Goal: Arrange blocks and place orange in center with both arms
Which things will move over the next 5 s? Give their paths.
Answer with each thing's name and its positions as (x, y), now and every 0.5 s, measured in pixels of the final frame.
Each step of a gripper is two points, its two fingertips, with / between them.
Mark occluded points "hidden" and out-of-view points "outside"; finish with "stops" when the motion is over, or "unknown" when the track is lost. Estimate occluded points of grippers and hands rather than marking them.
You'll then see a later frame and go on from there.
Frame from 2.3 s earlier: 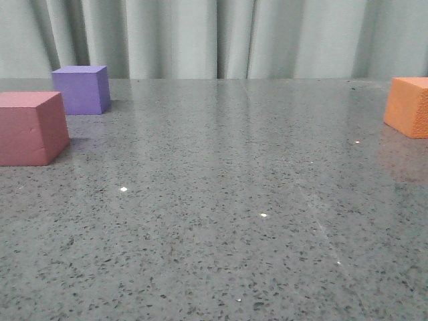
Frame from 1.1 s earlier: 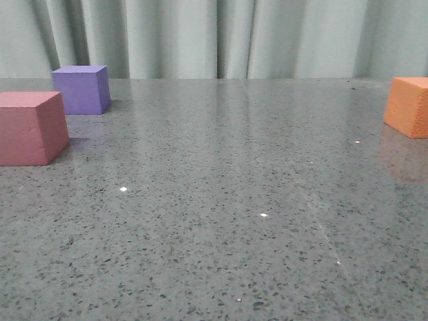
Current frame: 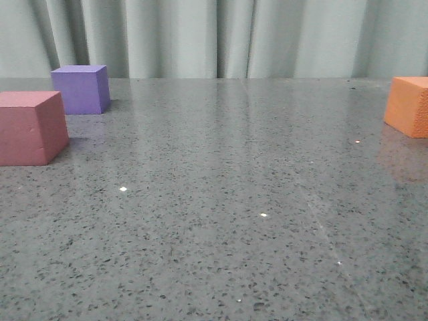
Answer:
orange block: (417, 107) (417, 107) (417, 107) (407, 104) (358, 89) (308, 74) (251, 79) (206, 101) (201, 104) stops
robot's right gripper: outside outside (418, 41)/outside (403, 78)/outside (404, 98)/outside (336, 30)/(373, 34) (227, 79)/(264, 81) (188, 92)/(225, 93) (178, 84)/(229, 87) outside outside

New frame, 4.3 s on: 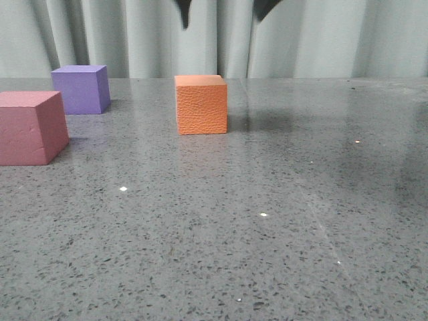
robot's right gripper: (196, 17)/(251, 15) (385, 9)/outside outside outside outside outside outside outside outside stops

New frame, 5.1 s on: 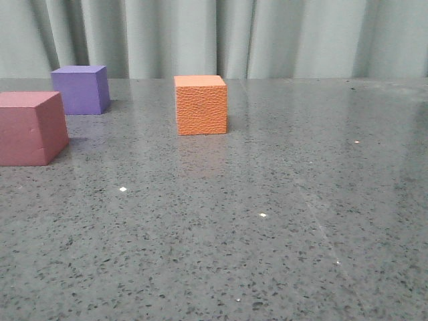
orange block: (201, 104) (201, 104) (201, 104) (201, 104) (201, 104) (201, 104) (201, 104) (201, 104) (201, 104) (189, 86) (161, 43)
robot's left gripper: outside outside outside outside outside outside (183, 21)/(241, 18) (175, 33)/(233, 29) (176, 77)/(231, 74) (179, 99)/(228, 97) (186, 83)/(219, 82)

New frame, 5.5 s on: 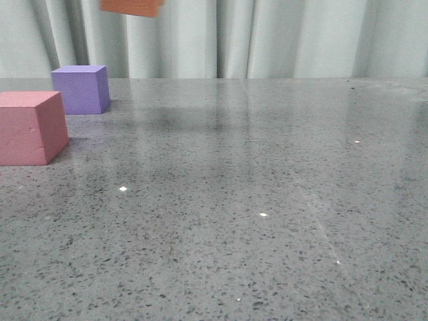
orange block: (132, 0) (37, 33) (49, 46) (58, 84) (61, 96) (62, 104) (58, 103) stops
robot's left gripper: outside (24, 19)/(63, 20) (38, 39)/(74, 39) (47, 75)/(82, 76) (52, 90)/(86, 91) (49, 96)/(82, 98) (45, 96)/(80, 98) (34, 95)/(91, 99) outside outside outside

